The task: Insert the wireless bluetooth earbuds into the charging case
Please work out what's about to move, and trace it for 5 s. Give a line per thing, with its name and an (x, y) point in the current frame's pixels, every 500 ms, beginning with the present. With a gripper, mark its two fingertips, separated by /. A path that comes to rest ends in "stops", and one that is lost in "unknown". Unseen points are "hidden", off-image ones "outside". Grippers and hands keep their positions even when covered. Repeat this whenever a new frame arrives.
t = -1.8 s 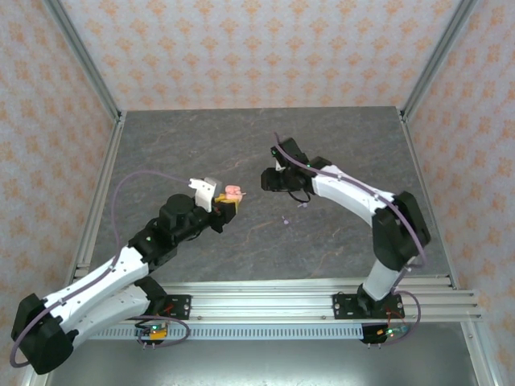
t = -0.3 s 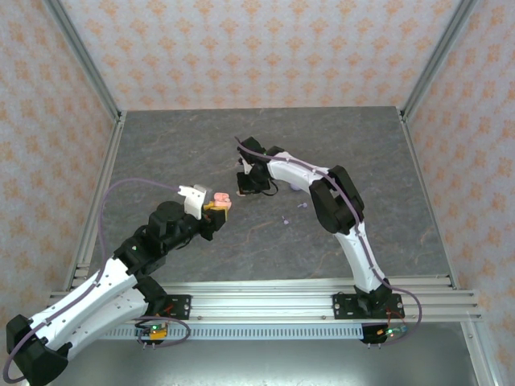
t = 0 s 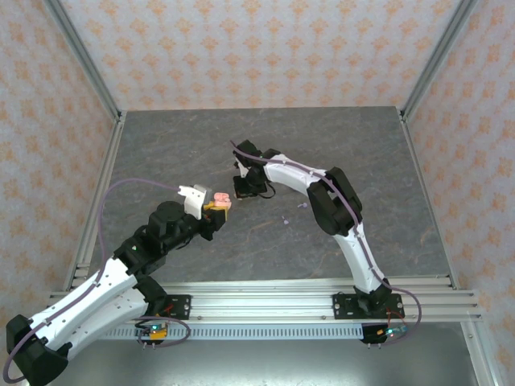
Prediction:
pink earbud: (239, 199) (235, 201) (233, 200) (233, 201) (233, 201) (236, 201) (250, 199) (266, 195) stops
robot's right gripper: (240, 196)/(242, 196) (235, 199)/(242, 197) (230, 193)/(238, 191) (229, 198)/(237, 196) (226, 199)/(235, 196) (231, 197)/(235, 195) (251, 193)/(256, 192) (264, 191)/(270, 190) stops

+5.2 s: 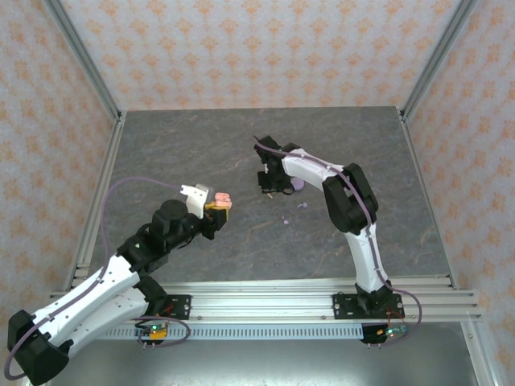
pink charging case: (223, 200) (232, 199) (240, 192) (252, 184) (260, 180) (265, 176) (270, 173) (269, 173) (269, 174) stops
pink earbud: (270, 195) (278, 198) (276, 182) (275, 170) (273, 168) (272, 170) (270, 172) (271, 173) stops
robot's left gripper: (221, 205)/(227, 208) (230, 204)/(235, 206) (238, 196)/(244, 198) (249, 190)/(254, 192) (265, 182)/(269, 184) (271, 178)/(274, 180) (271, 177)/(275, 180) (269, 177)/(273, 179) (270, 178)/(274, 181) stops
robot's right gripper: (268, 191)/(272, 191) (276, 193)/(280, 193) (275, 175)/(278, 176) (276, 160)/(279, 161) (272, 160)/(275, 161) (269, 162)/(272, 163) (270, 163)/(273, 164) (271, 164)/(274, 165) (272, 166)/(276, 167) (271, 169)/(276, 170) (271, 170)/(278, 171)

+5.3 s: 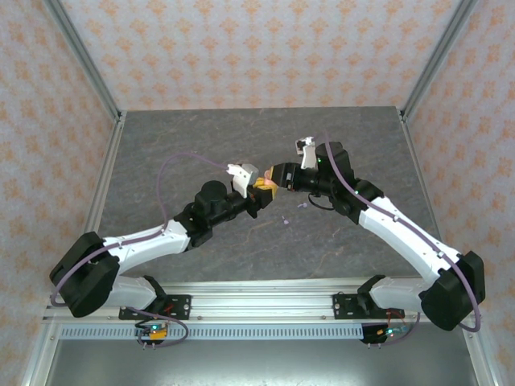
pink charging case: (270, 179) (271, 181) (272, 182) (272, 182) (272, 182) (271, 184) (270, 187) (270, 191) (270, 196) stops
pink earbud: (270, 178) (270, 180) (270, 181) (272, 183) (272, 183) (272, 186) (272, 189) (272, 193) (273, 199) stops
robot's left gripper: (271, 183)/(275, 186) (271, 186)/(276, 189) (272, 186)/(276, 190) (271, 187)/(276, 191) (271, 186)/(275, 190) (271, 187)/(275, 191) (270, 189)/(274, 193) (267, 195)/(270, 200) stops
robot's right gripper: (270, 172)/(278, 173) (269, 175)/(275, 175) (269, 175)/(279, 175) (274, 175)/(281, 175) (280, 176)/(282, 176) (276, 178)/(278, 178) (283, 172)/(288, 173) (285, 168)/(292, 170) (272, 174)/(279, 177) (267, 178)/(273, 181) (267, 178)/(273, 181)

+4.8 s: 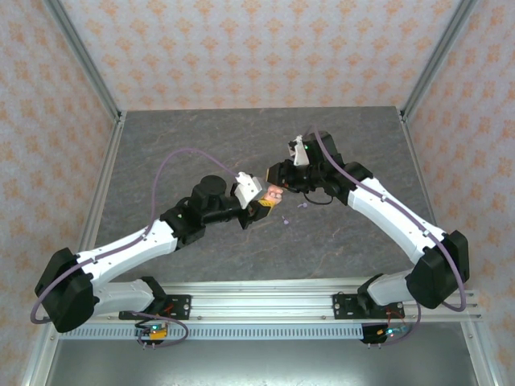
pink charging case: (274, 195) (271, 193) (268, 186) (263, 182) (260, 190) (261, 194) (263, 186) (265, 178) (265, 174) stops
robot's left gripper: (270, 196)/(273, 202) (267, 194)/(271, 199) (266, 190)/(271, 196) (257, 177)/(263, 180) (257, 188)/(261, 189) (263, 181)/(266, 182) (266, 171)/(269, 171) (259, 169)/(271, 168) (249, 159)/(265, 161) (227, 163)/(245, 165) (223, 190)/(241, 193)
robot's right gripper: (267, 178)/(273, 181) (267, 178)/(273, 181) (275, 177)/(284, 180) (306, 170)/(316, 175) (309, 173)/(320, 178) (310, 177)/(320, 182) (310, 181)/(321, 185) (311, 181)/(322, 186) (313, 183)/(325, 187) (316, 188)/(330, 191) (306, 196)/(323, 197)

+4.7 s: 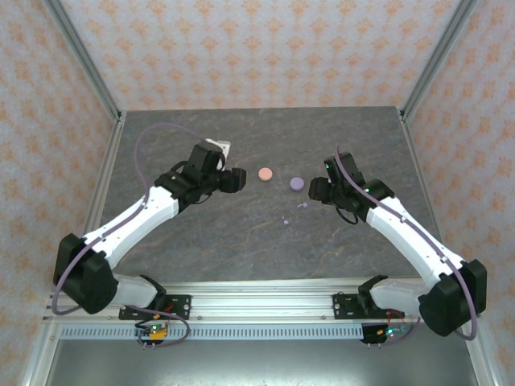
purple charging case: (297, 183) hidden hidden (295, 183) (293, 188) (276, 201) (274, 205) stops
robot's left gripper: (223, 172)/(242, 175) (219, 197)/(238, 200) (213, 204)/(232, 207) (213, 205)/(232, 208) (213, 206)/(233, 208) (215, 208)/(233, 210) (219, 209)/(237, 211) (244, 199)/(253, 199) (255, 205)/(257, 205) (259, 209)/(262, 209) (265, 212)/(267, 212)
robot's right gripper: (315, 189)/(330, 192) (297, 191)/(316, 191) (287, 184)/(306, 183) (287, 183)/(304, 183) (287, 186)/(298, 185) (267, 203)/(277, 199) (266, 202)/(282, 196) (286, 203)/(294, 202) (288, 208)/(291, 208) (286, 205)/(289, 206) (285, 204)/(287, 205)

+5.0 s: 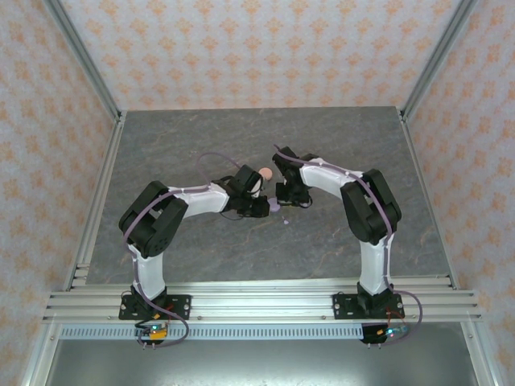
robot's left gripper: (265, 212)/(267, 212) (263, 208)/(265, 208) (255, 191)/(259, 191) (259, 196)/(262, 196) (258, 203)/(261, 203) (252, 199)/(258, 199) (246, 202)/(257, 199) (251, 203)/(261, 199) (256, 205)/(265, 201) (260, 205)/(269, 201) (257, 206)/(266, 202)
robot's right gripper: (285, 205)/(288, 205) (284, 196)/(286, 196) (286, 202)/(289, 202) (282, 206)/(284, 206) (278, 200)/(280, 200) (282, 198)/(287, 199) (276, 196)/(284, 199) (273, 198)/(279, 201) stops

